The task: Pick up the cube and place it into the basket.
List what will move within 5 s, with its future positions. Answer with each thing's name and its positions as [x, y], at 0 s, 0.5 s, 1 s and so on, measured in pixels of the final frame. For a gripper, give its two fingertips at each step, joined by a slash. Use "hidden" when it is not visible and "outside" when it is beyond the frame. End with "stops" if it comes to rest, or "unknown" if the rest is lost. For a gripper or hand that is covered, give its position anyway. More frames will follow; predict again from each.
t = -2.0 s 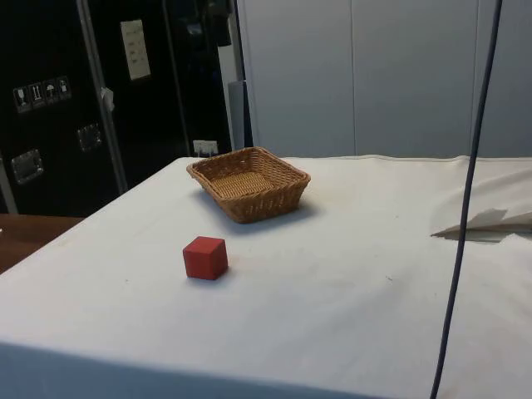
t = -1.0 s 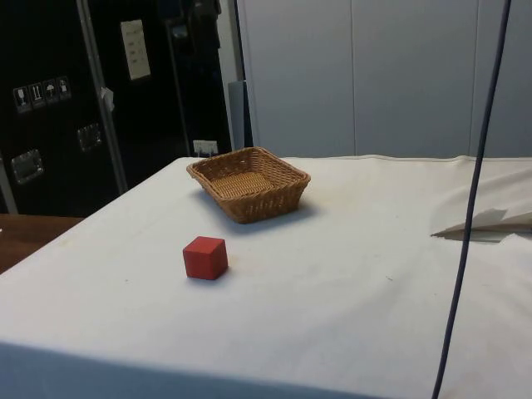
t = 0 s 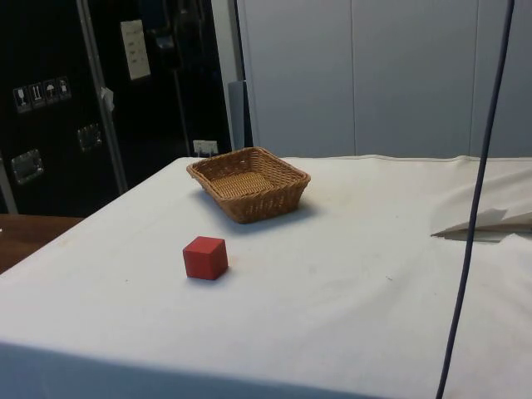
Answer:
robot gripper: [170, 67]/[197, 60] [168, 86]/[190, 77] [174, 104]/[185, 94] [182, 124]/[181, 112] [193, 142]/[183, 128] [195, 153]/[182, 138] [185, 167]/[171, 150] [179, 188]/[167, 169] [175, 210]/[166, 189] [172, 229]/[166, 207] [175, 241]/[170, 217]

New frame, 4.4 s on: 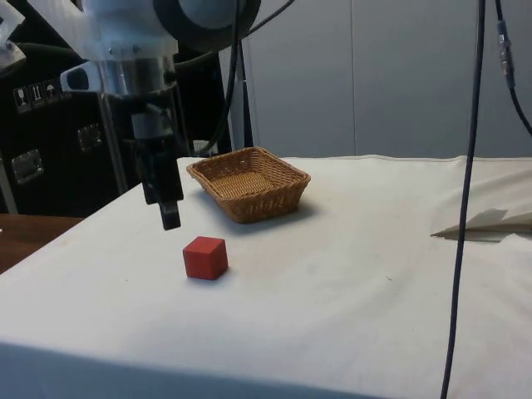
robot gripper: [172, 227]/[165, 204] [174, 239]/[169, 215] [176, 251]/[174, 225] [177, 260]/[177, 233] [175, 259]/[177, 232] [175, 258]/[182, 229] [173, 260]/[186, 230] [172, 261]/[191, 232] [171, 262]/[195, 232] [177, 256]/[201, 227] [185, 250]/[210, 222]

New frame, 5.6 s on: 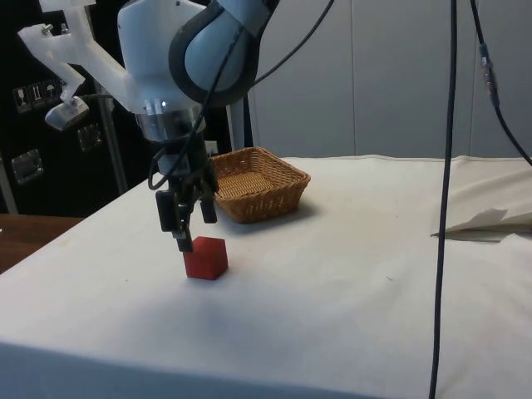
red cube: [205, 258] [205, 258] [205, 258] [205, 258] [205, 257] [203, 247] [198, 220] [197, 202] [196, 185] [196, 170] [203, 167]
robot gripper: [186, 249]/[211, 221] [189, 255]/[214, 226] [192, 264]/[216, 235] [195, 271]/[218, 242] [200, 271]/[216, 246] [201, 262]/[212, 243] [197, 235]/[207, 217] [197, 218]/[205, 201] [198, 200]/[204, 185] [198, 184]/[203, 170] [206, 181]/[210, 167]

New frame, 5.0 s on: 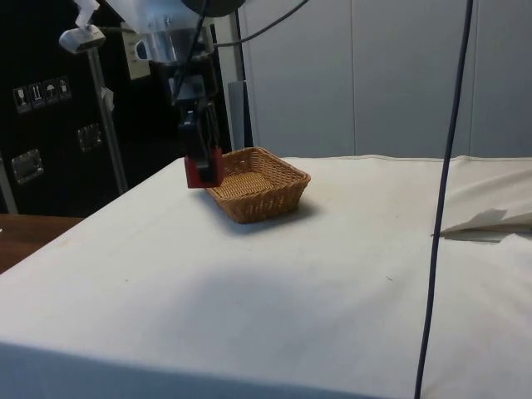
red cube: [204, 167] [214, 167] [219, 164] [223, 161] [230, 157] [242, 156] [245, 159] [250, 158] [252, 158] [255, 160] [256, 162]
robot gripper: [207, 180]/[210, 167] [217, 180]/[219, 167] [221, 175]/[224, 164] [225, 171]/[229, 160] [232, 167]/[236, 157] [243, 167]/[248, 157] [247, 170]/[251, 160] [250, 169]/[254, 159] [252, 169]/[256, 159] [255, 171]/[259, 162] [255, 172]/[259, 163]

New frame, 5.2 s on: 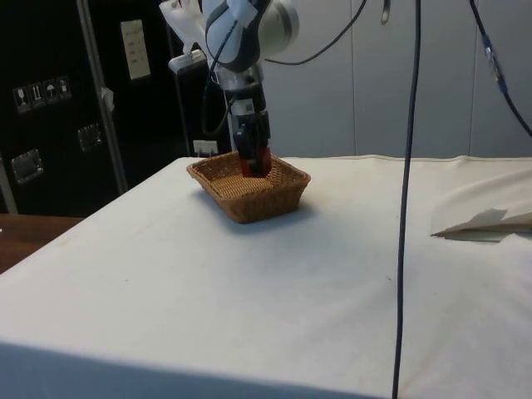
red cube: [256, 162] [253, 170] [251, 177] stops
robot gripper: [255, 173]/[259, 164] [252, 180]/[257, 171] [249, 187]/[256, 175] [244, 185]/[262, 166] [241, 170]/[259, 153] [237, 146]/[254, 132] [232, 125]/[249, 113] [228, 106]/[244, 96] [219, 97]/[234, 86] [213, 93]/[224, 83] [219, 93]/[229, 84]

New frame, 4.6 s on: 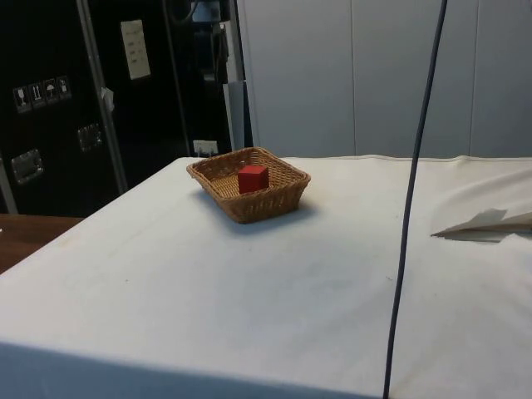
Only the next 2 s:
robot gripper: [212, 92]/[222, 82] [221, 93]/[231, 84] [232, 95]/[242, 86] [243, 98]/[254, 90] [251, 100]/[263, 93]

